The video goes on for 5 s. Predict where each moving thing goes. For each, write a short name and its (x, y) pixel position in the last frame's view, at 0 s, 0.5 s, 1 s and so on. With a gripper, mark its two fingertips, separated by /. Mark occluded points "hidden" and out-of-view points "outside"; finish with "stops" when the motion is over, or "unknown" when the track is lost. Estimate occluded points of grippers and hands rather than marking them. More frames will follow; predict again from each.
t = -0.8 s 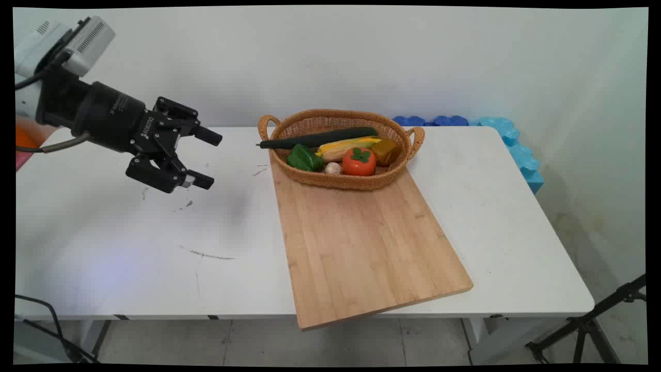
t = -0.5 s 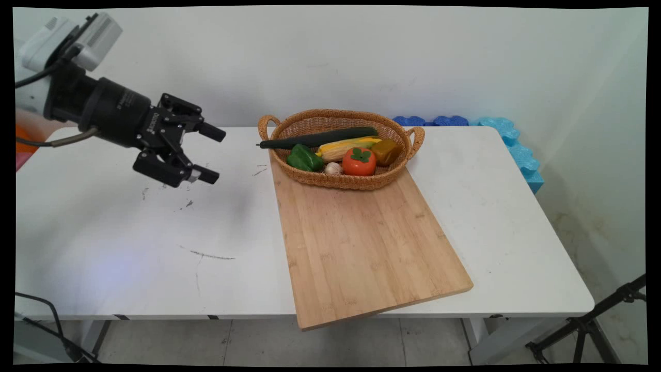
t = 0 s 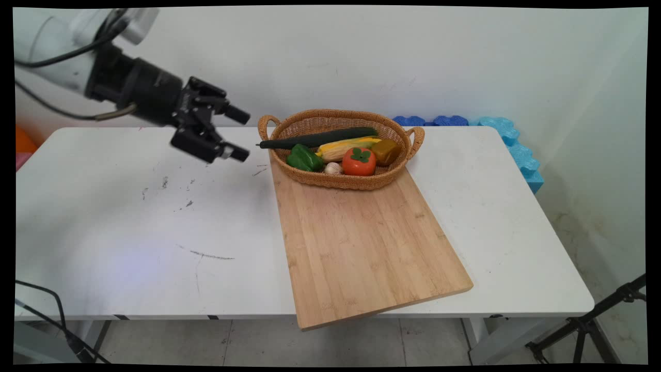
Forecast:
black robot gripper: (248, 119)/(247, 156) (284, 102)/(292, 134) (314, 106)/(321, 130) (343, 111)/(348, 128) (373, 117)/(375, 125) (379, 125)/(383, 134) (385, 134)/(390, 143) (390, 141)/(397, 151) stops

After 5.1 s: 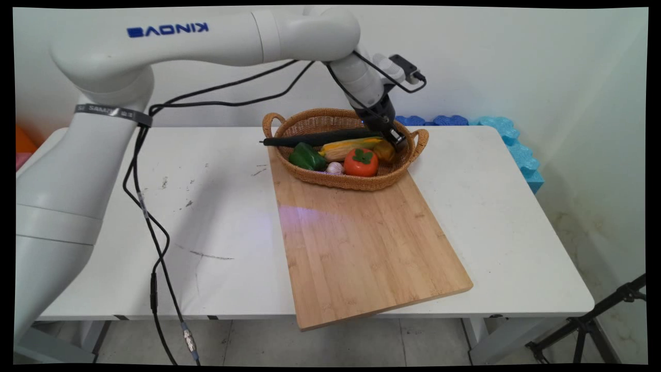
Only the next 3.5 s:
brown potato: (386, 148) (388, 132) (375, 129) (364, 164) (369, 197) (378, 210) (384, 215) (387, 217)
black robot gripper: (393, 139)/(401, 147) (393, 124)/(400, 130) (378, 123)/(384, 129) (363, 160)/(370, 168) (369, 192)/(375, 202) (378, 207)/(384, 217) (383, 211)/(389, 223) (387, 214)/(393, 225)

